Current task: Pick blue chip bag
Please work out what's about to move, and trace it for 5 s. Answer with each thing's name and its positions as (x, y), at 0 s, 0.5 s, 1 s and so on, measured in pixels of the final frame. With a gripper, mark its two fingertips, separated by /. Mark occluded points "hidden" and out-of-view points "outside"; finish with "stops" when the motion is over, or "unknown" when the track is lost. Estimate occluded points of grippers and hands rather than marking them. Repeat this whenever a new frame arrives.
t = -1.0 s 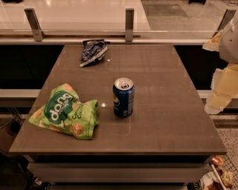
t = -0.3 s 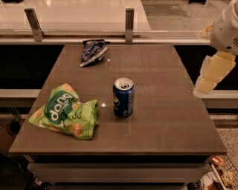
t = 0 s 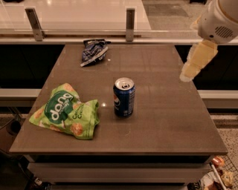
robot gripper with yellow fingers: (184, 79)/(191, 27) (160, 66)/(174, 24) (138, 62)/(157, 26) (123, 63)/(141, 31) (116, 62)/(132, 32) (106, 62)/(122, 33) (94, 64)/(110, 37) (90, 64)/(104, 38) (89, 62)/(101, 37) (88, 57)/(96, 39) (90, 53)/(95, 43)

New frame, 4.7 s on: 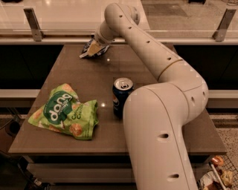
blue chip bag: (95, 48) (96, 47) (96, 47) (96, 46) (96, 46) (96, 46) (97, 37) (99, 24) (103, 13) (107, 9) (112, 6)
robot gripper with yellow fingers: (90, 55)/(96, 40) (90, 52)/(95, 44) (91, 50)/(94, 45) (91, 49)/(94, 46) (91, 49)/(94, 46) (91, 49)/(94, 46) (92, 38)/(94, 35) (94, 23)/(96, 20) (99, 11)/(102, 8) (103, 5)/(106, 3) (109, 2)/(112, 0)

